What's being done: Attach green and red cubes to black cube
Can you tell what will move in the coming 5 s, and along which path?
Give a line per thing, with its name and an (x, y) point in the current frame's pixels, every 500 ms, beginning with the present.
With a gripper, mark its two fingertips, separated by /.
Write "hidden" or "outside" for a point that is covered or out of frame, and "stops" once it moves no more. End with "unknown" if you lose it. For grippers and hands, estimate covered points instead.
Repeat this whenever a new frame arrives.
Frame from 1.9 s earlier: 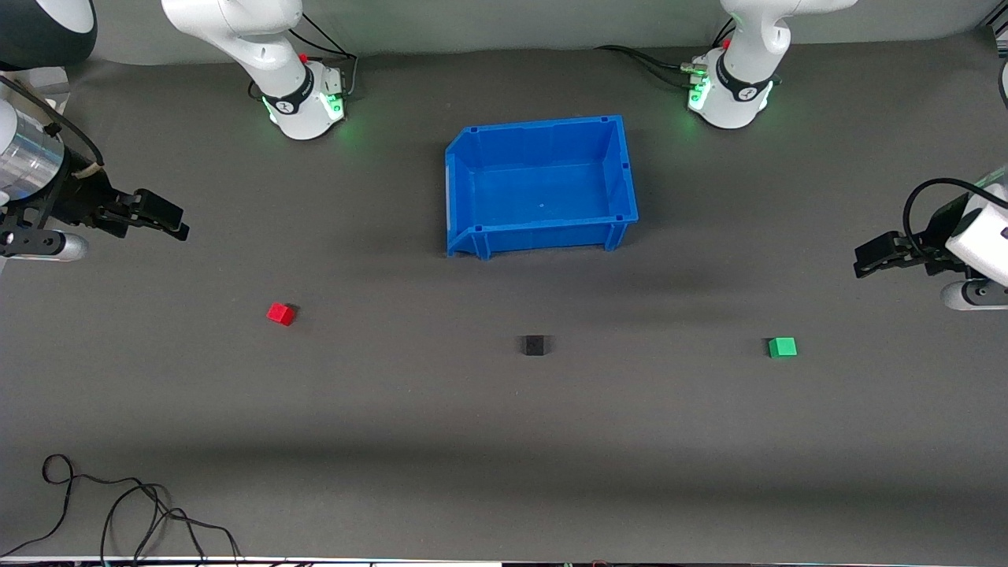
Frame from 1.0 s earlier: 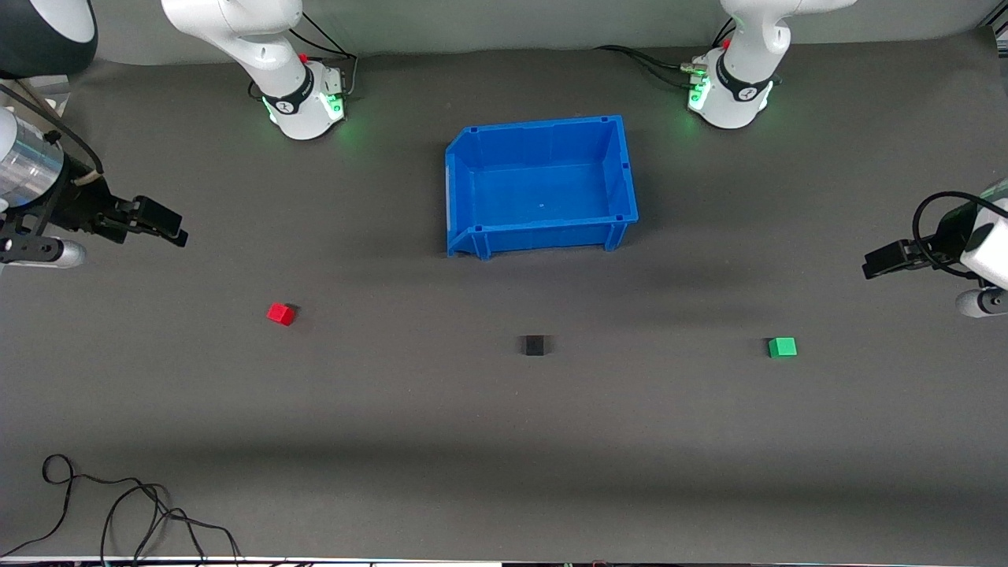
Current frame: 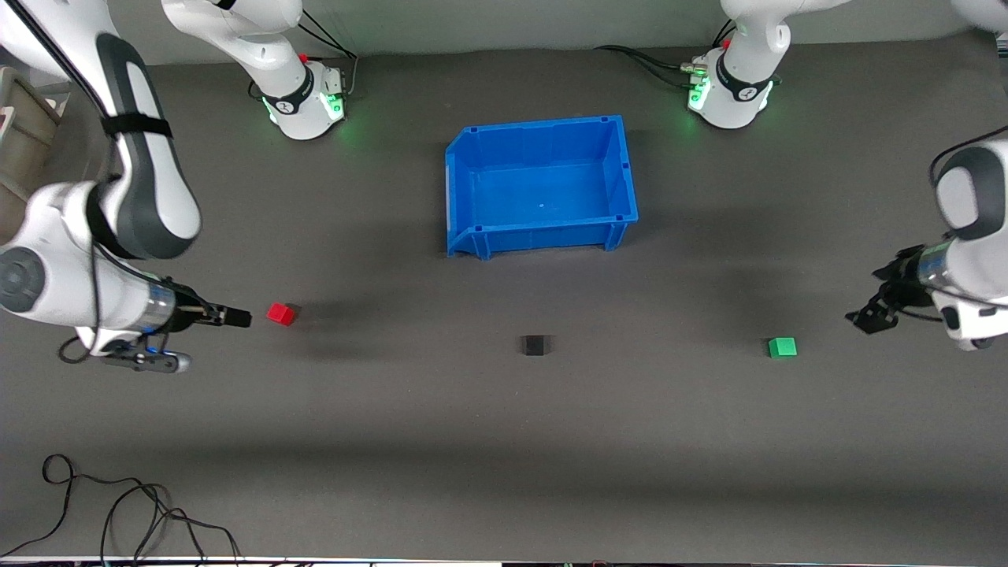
red cube: (280, 313) (280, 313) (280, 313) (280, 313) (280, 313) (280, 313) (285, 315) (283, 314) (281, 313) (337, 316) (391, 324)
green cube: (783, 348) (783, 348) (783, 348) (783, 348) (783, 348) (786, 355) (786, 369) (760, 374) (738, 377) (662, 371) (621, 362)
robot's left gripper: (852, 318)/(876, 278) (828, 352)/(831, 310) (807, 375)/(805, 335) (789, 372)/(787, 333) (790, 369)/(789, 334) (792, 364)/(791, 346) (795, 380)/(792, 361) (762, 384)/(760, 365) (755, 392)/(752, 371) (669, 379)/(666, 360) (613, 366)/(611, 348)
robot's right gripper: (202, 314)/(246, 320) (237, 324)/(277, 330) (255, 322)/(290, 330) (262, 319)/(295, 329) (267, 317)/(298, 329) (271, 318)/(297, 328) (277, 321)/(291, 327) (276, 318)/(291, 324) (272, 315)/(283, 327) (325, 312)/(332, 330) (407, 315)/(409, 334)

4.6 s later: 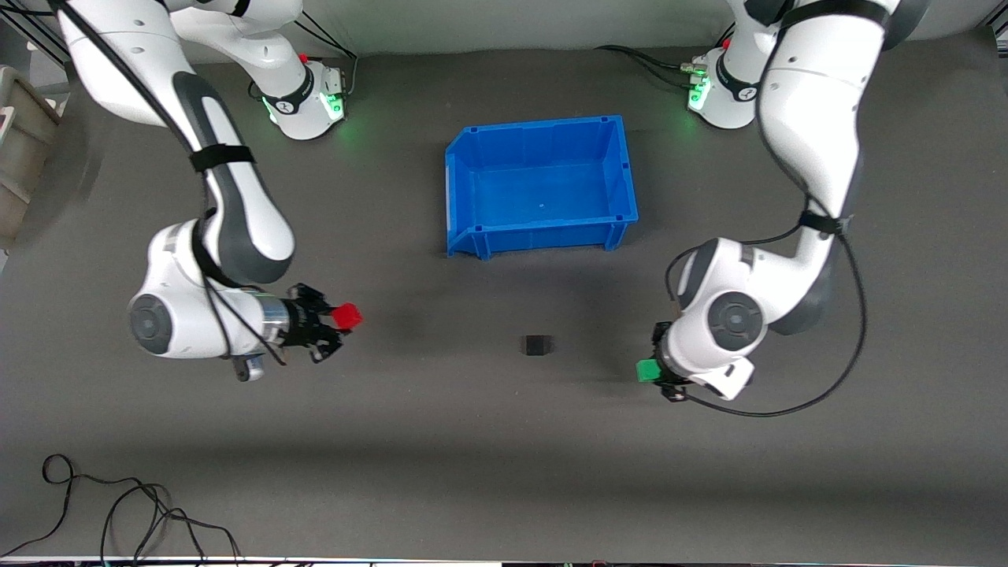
red cube: (347, 317) (399, 326) (451, 335) (487, 341) (498, 342) (508, 343) (515, 344) stops
green cube: (649, 370) (616, 361) (583, 351) (561, 345) stops
robot's left gripper: (660, 380)/(656, 361) (606, 365)/(604, 347) (592, 366)/(588, 348) (568, 355)/(565, 338) (567, 356)/(564, 339) (564, 354)/(561, 337) (563, 354)/(560, 337) (562, 353)/(559, 336) (562, 354)/(560, 337) (562, 355)/(559, 336) (562, 372)/(556, 331)
robot's right gripper: (337, 313)/(344, 331) (418, 315)/(420, 334) (462, 326)/(460, 343) (488, 335)/(484, 352) (497, 341)/(494, 358) (502, 341)/(498, 358) (509, 336)/(506, 353) (512, 339)/(508, 356) (512, 340)/(509, 357) (512, 340)/(509, 357) (516, 340)/(512, 365)

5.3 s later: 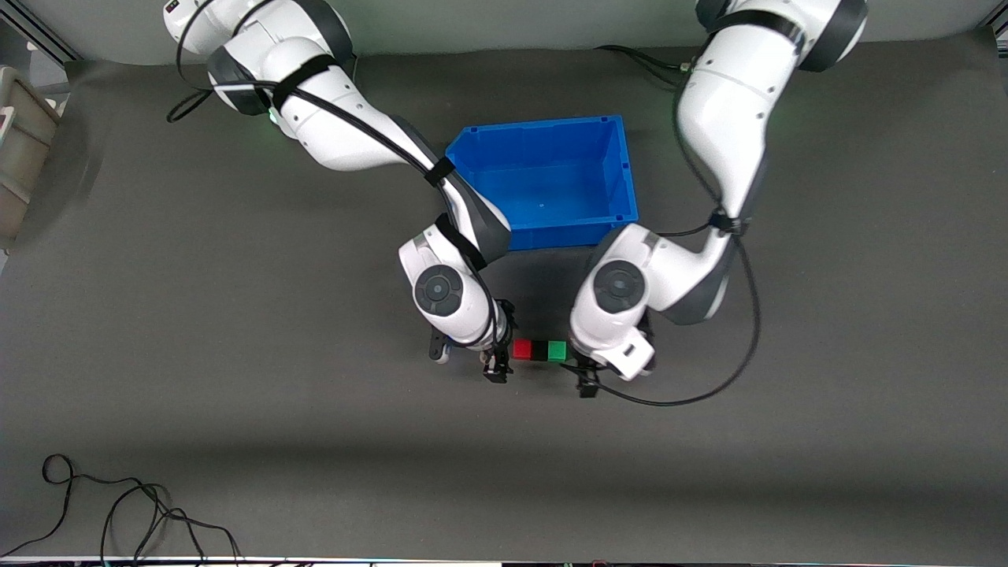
robot's left gripper: (582, 386)/(578, 342) (633, 373)/(650, 327) (756, 343)/(789, 301) (832, 296)/(878, 264) (842, 272)/(898, 252) (860, 254)/(922, 242) (875, 220)/(940, 212) (858, 237)/(920, 230) (856, 237)/(919, 229) (851, 238)/(914, 231) (849, 239)/(910, 232)
robot's right gripper: (512, 330)/(508, 370) (440, 294)/(451, 343) (296, 227)/(327, 276) (177, 200)/(220, 231) (128, 217)/(182, 226) (132, 247)/(190, 248) (104, 248)/(160, 248) (97, 227)/(153, 227) (116, 217)/(172, 220) stops

